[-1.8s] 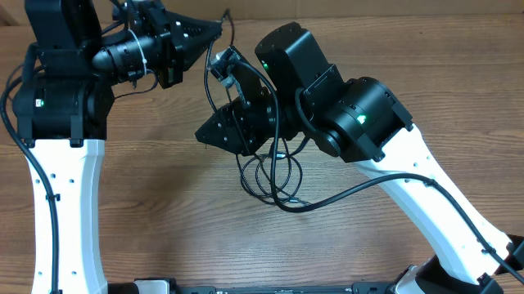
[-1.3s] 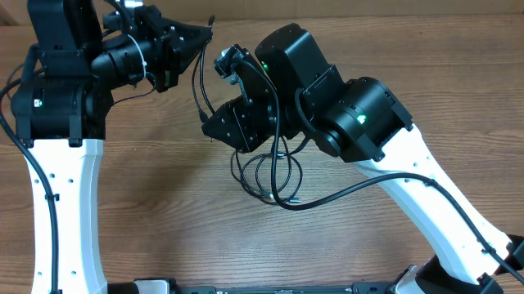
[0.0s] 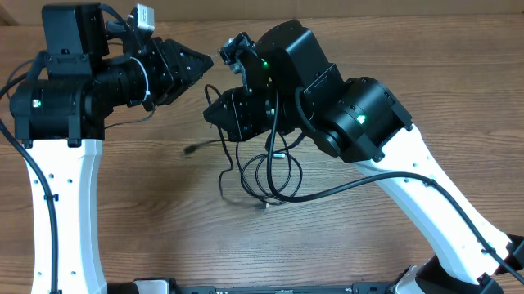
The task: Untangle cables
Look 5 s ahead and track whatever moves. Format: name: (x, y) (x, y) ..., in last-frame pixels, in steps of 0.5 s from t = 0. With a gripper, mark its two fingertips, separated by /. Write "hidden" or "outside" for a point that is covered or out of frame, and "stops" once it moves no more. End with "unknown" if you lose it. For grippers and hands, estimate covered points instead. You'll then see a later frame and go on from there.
black USB cable with black plugs: (221, 149) (229, 135) (228, 136) (227, 143) (212, 147) (172, 148) (128, 151) (95, 151) (62, 150) (47, 150) (46, 150)
robot's left gripper: (201, 72)/(210, 62) (206, 77)/(213, 66) (213, 73)/(214, 71) (213, 76)/(213, 75) (187, 89)/(187, 89) (135, 100)/(136, 100) (56, 119)/(57, 119) (2, 126)/(2, 126) outside outside/(7, 85) (82, 76)/(108, 70)
robot's right gripper: (212, 115)/(212, 115) (214, 98)/(214, 98) (212, 102)/(212, 102) (212, 105)/(212, 105) (213, 117)/(247, 108) (215, 124)/(260, 113) (216, 121)/(261, 110) (219, 119)/(264, 109) (222, 116)/(268, 105) stops

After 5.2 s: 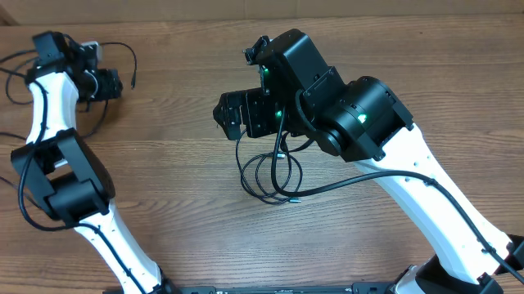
black USB cable with black plugs: (46, 149) (45, 149) (44, 153) (43, 161) (46, 168) (50, 174) (50, 177) stops
robot's left gripper: (99, 91)/(121, 88) (108, 111)/(113, 111) (107, 118)/(108, 118) (84, 124)/(85, 123) (17, 168)/(51, 143) outside/(15, 167) (4, 234)/(24, 206) (23, 228)/(34, 204) (18, 239)/(28, 216) (25, 253)/(39, 230) (16, 264)/(26, 241)

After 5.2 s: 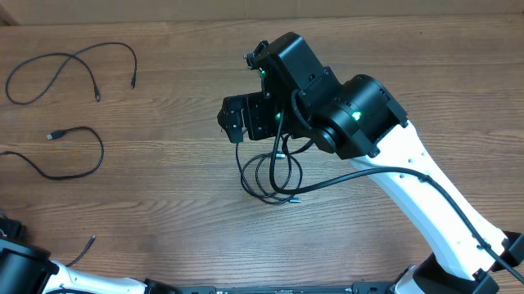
black USB cable with black plugs: (48, 179) (52, 171) (52, 166) stops
robot's left gripper: (20, 254)/(26, 237) (35, 215)/(35, 215) (31, 193)/(31, 191) (43, 169)/(41, 158) (98, 126)/(118, 102) (193, 136)/(226, 133) (181, 153)/(220, 146) stops
robot's right gripper: (226, 121)/(273, 111) (226, 120)/(273, 110) (226, 121)/(273, 111) (244, 110)/(291, 107) (320, 92)/(365, 105) (318, 100)/(362, 112) (299, 90)/(340, 100) (293, 118)/(313, 121) (283, 143)/(299, 144) (284, 151)/(297, 150) (283, 144)/(294, 144)

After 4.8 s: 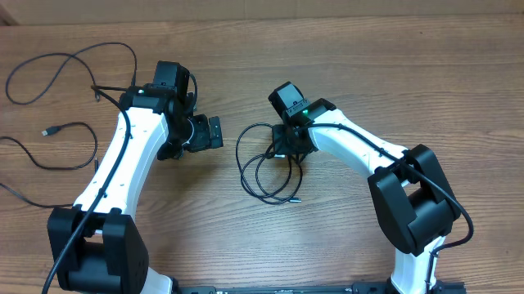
black cable with silver plugs: (269, 169) (269, 169) (269, 169) (267, 166) (265, 161) (273, 131) (275, 142) (273, 152) (270, 155) stops
robot's left gripper: (181, 152)/(219, 143) (181, 152)/(219, 143) (181, 152)/(219, 143) (181, 152)/(219, 143) (186, 152)/(223, 143) (231, 122)/(247, 102) (241, 109)/(240, 74) (242, 109)/(240, 75) (234, 108)/(238, 83) (173, 148)/(200, 125) (201, 167)/(229, 152)
robot's right gripper: (282, 146)/(295, 145) (287, 148)/(298, 147) (290, 150)/(297, 150) (296, 155)/(297, 155) (286, 141)/(286, 141) (265, 104)/(265, 104) (255, 111)/(255, 111) (242, 119)/(242, 119) (256, 117)/(271, 115) (259, 113)/(301, 110) (290, 94)/(332, 100)

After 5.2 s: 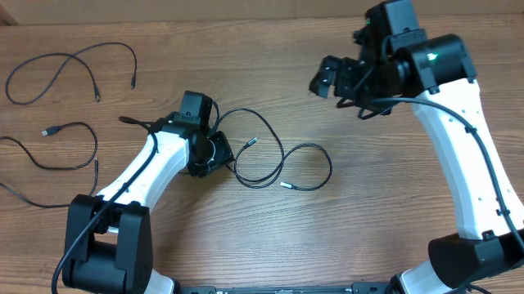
black cable with silver plugs: (269, 156) (269, 156) (271, 152) (274, 117) (249, 52) (239, 88) (219, 131) (186, 181) (129, 203) (118, 214) (108, 226)
robot's left gripper: (216, 166)/(231, 158) (218, 168)/(231, 161) (230, 159)/(230, 158) (251, 73)/(251, 73) (247, 20)/(247, 20) (235, 50)/(235, 50) (185, 113)/(185, 113) (130, 159)/(131, 159) (79, 187)/(79, 186) (54, 218)/(54, 217) (34, 242)/(34, 241)

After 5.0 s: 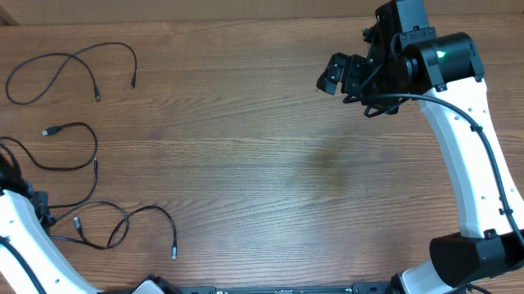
black cable with silver plugs: (108, 226) (102, 230) stops
robot's left gripper: (34, 242)/(34, 241) (14, 238)/(14, 237) outside outside outside/(2, 189) (3, 191)/(16, 164) (21, 212)/(40, 181) (30, 212)/(46, 184) (40, 198)/(51, 175) (43, 189)/(54, 164) (21, 157)/(33, 123)

